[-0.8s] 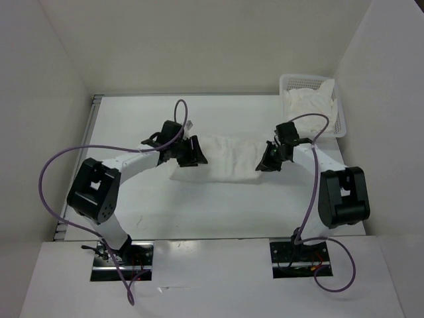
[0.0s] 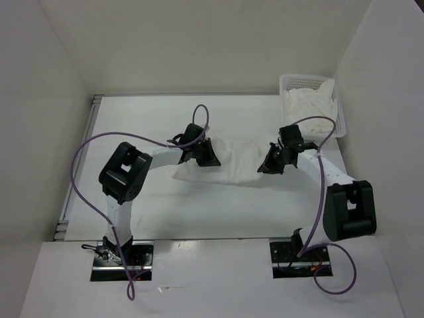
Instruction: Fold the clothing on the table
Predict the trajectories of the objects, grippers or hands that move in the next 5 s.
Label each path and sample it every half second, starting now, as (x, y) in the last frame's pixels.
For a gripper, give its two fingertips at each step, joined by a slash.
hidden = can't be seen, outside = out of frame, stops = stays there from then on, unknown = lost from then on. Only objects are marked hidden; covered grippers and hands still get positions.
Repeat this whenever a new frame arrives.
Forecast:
white cloth: (221, 162) (215, 164) (208, 164) (204, 163) (200, 161) (200, 161) (209, 164) (221, 169) (221, 170) (220, 170) (211, 168)
robot's left gripper: (220, 164)/(220, 164) (221, 168)/(221, 168) (221, 171)/(221, 171) (209, 166)/(209, 166) (184, 153)/(184, 153) (180, 158)/(180, 158) (201, 166)/(201, 166) (203, 169)/(203, 169) (201, 170)/(201, 170) (201, 170)/(201, 170) (175, 151)/(179, 149)
robot's right gripper: (259, 171)/(259, 171) (239, 163)/(239, 163) (207, 161)/(207, 161) (209, 164)/(209, 164) (212, 164)/(212, 164) (214, 163)/(214, 163) (225, 169)/(225, 169) (211, 160)/(211, 160) (200, 162)/(200, 162) (191, 156)/(197, 156) (216, 150)/(222, 150)

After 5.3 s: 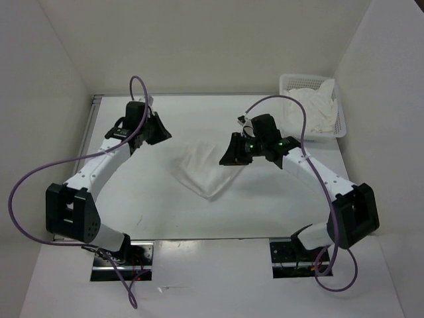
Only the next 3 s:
robot's left gripper: (170, 136)/(171, 136) (197, 145)/(197, 145) (197, 178)/(197, 178) (193, 178)/(193, 178) (183, 153)/(183, 153) (170, 147)/(173, 145) (153, 161)/(168, 156)
robot's right gripper: (220, 163)/(223, 163) (216, 177)/(216, 177) (212, 175)/(212, 175) (212, 175)/(212, 175) (214, 163)/(214, 163) (237, 140)/(241, 141) (274, 149)/(289, 158)

